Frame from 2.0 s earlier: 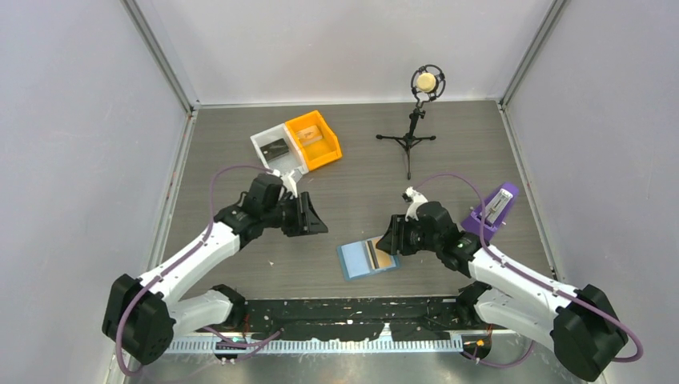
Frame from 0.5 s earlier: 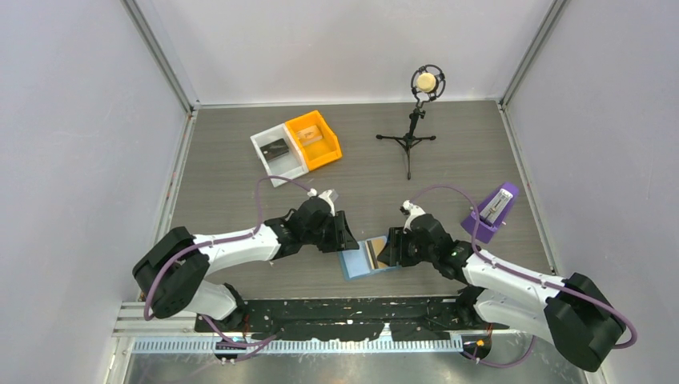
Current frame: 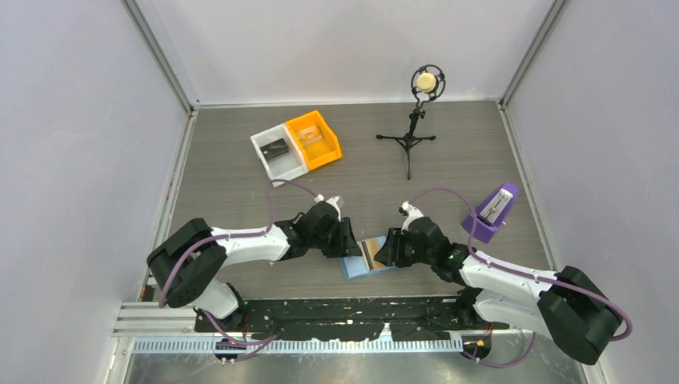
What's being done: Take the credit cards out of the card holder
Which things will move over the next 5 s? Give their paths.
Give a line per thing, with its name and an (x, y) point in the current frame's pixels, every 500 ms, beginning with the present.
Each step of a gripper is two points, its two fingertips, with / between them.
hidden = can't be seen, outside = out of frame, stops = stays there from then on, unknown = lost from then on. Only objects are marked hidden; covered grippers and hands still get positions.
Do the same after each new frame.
gold credit card: (375, 254) (374, 254) (373, 254) (372, 254) (370, 255) (368, 256) (366, 256) (358, 253) (348, 244) (349, 235) (348, 235)
robot's left gripper: (352, 254)/(361, 252) (360, 252)/(368, 251) (367, 250)/(367, 250) (362, 249)/(363, 249) (365, 251)/(366, 250) (363, 251)/(364, 251) (358, 252)/(359, 251) (350, 249)/(351, 249) (339, 240)/(339, 240) (341, 232)/(342, 231) (339, 233)/(339, 233)
robot's right gripper: (375, 258)/(383, 257) (376, 258)/(382, 258) (377, 259)/(382, 258) (378, 258)/(383, 258) (379, 258)/(384, 257) (377, 255)/(381, 255) (379, 256)/(382, 256) (380, 256)/(384, 256) (371, 229)/(377, 224) (354, 251)/(362, 230) (351, 251)/(355, 239)

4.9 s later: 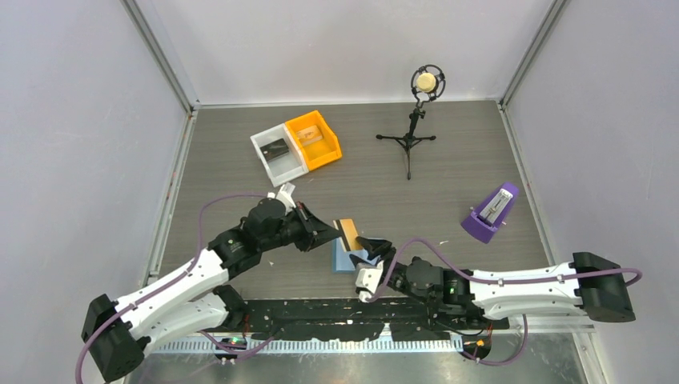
gold credit card: (348, 234) (349, 236) (349, 236) (351, 236) (353, 235) (355, 234) (356, 231) (336, 207) (306, 157) (302, 135) (302, 129)
robot's left gripper: (339, 233)/(340, 232) (332, 236)/(339, 230) (316, 231)/(329, 233) (325, 236)/(336, 241) (338, 233)/(343, 236) (340, 233)/(343, 234) (341, 231)/(341, 231) (321, 208)/(321, 208) (293, 153)/(294, 153) (291, 137)/(292, 136) (295, 126)/(295, 126)
robot's right gripper: (351, 254)/(356, 238) (353, 244)/(354, 243) (362, 238)/(362, 238) (364, 236)/(364, 236) (362, 242)/(362, 242) (365, 236)/(365, 236) (367, 235)/(367, 234) (367, 241)/(375, 228) (370, 237)/(384, 222) (365, 238)/(382, 225) (361, 237)/(378, 225)

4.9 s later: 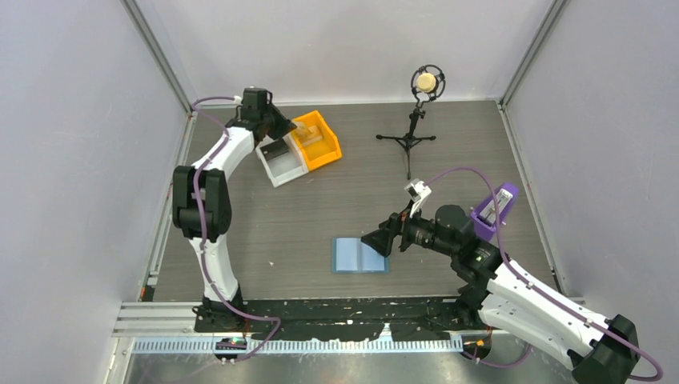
robot's left gripper: (294, 126)/(294, 126) (297, 127)/(297, 126) (298, 128)/(299, 127) (298, 125)/(299, 123) (298, 124)/(298, 124) (292, 124)/(297, 121) (269, 191)/(295, 183) (259, 230)/(287, 226) (257, 229)/(284, 226) (254, 230)/(283, 227) (260, 232)/(287, 229)
robot's right gripper: (362, 237)/(379, 225) (359, 236)/(376, 225) (356, 233)/(374, 223) (356, 231)/(373, 221) (356, 231)/(373, 222) (369, 223)/(394, 218) (359, 252)/(385, 246) (337, 253)/(363, 248) (336, 258)/(361, 252) (337, 257)/(356, 253) (335, 259)/(354, 255)

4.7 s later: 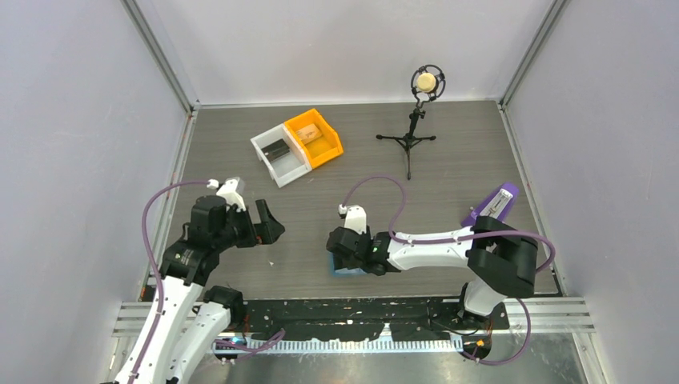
robot's left gripper: (255, 230)/(284, 227) (265, 233)/(291, 231) (278, 234)/(298, 231) (276, 234)/(297, 231) (277, 235)/(298, 231) (292, 245)/(310, 241) (288, 242)/(307, 237) (283, 241)/(302, 237) stops
robot's right gripper: (337, 258)/(356, 254) (335, 260)/(355, 256) (342, 255)/(360, 251) (335, 257)/(359, 250) (340, 258)/(353, 254) (348, 256)/(363, 253) (374, 248)/(389, 246) (331, 259)/(354, 251) (330, 265)/(352, 257) stops

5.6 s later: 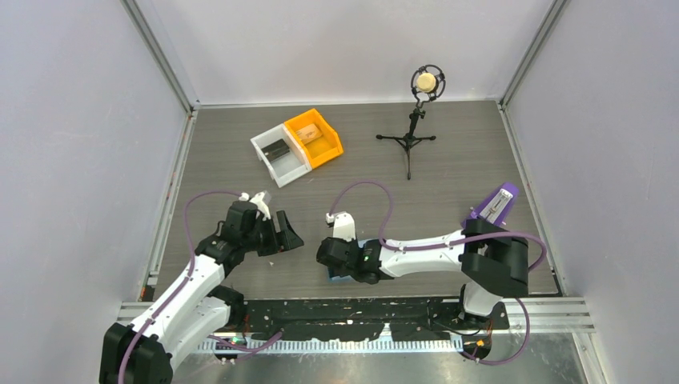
robot's left gripper: (284, 246)/(302, 242) (288, 249)/(304, 245) (304, 254)/(317, 251) (324, 254)/(329, 253) (332, 258)/(335, 258) (337, 258)/(339, 258) (342, 258)/(344, 258) (349, 257)/(351, 257) (361, 257)/(364, 257) (367, 255)/(369, 255) (357, 250)/(360, 250)
robot's right gripper: (331, 263)/(345, 259) (335, 262)/(346, 259) (338, 261)/(348, 259) (340, 259)/(349, 258) (342, 258)/(351, 257) (343, 258)/(352, 257) (345, 257)/(352, 257) (347, 252)/(360, 252) (362, 246)/(375, 246) (368, 248)/(376, 247) (361, 256)/(368, 255)

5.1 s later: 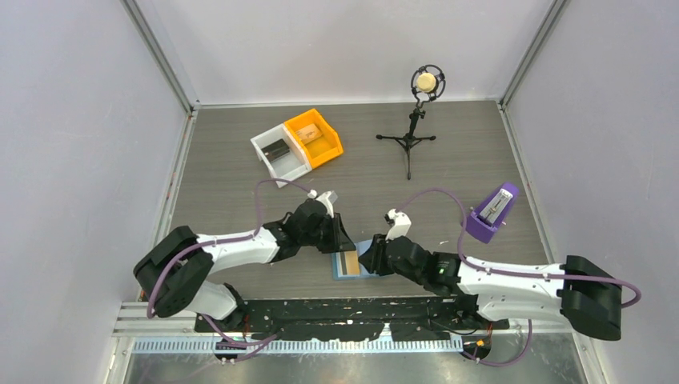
gold credit card: (349, 260) (350, 260) (350, 261) (351, 261) (352, 261) (354, 259) (359, 256) (367, 243) (367, 222) (356, 228) (350, 232)
robot's left gripper: (353, 248)/(355, 247) (345, 259)/(347, 259) (343, 260)/(345, 259) (339, 260)/(341, 260) (337, 262)/(339, 261) (338, 262)/(340, 261) (341, 261)/(342, 261) (340, 260)/(347, 259) (330, 234)/(345, 231) (325, 238)/(340, 230) (331, 243)/(342, 234)
robot's right gripper: (360, 259)/(367, 258) (358, 259)/(365, 258) (350, 258)/(357, 257) (352, 258)/(359, 258) (352, 259)/(360, 258) (359, 257)/(360, 257) (366, 252)/(366, 252) (374, 242)/(374, 242) (374, 221)/(374, 221) (359, 232)/(360, 232) (352, 244)/(352, 244)

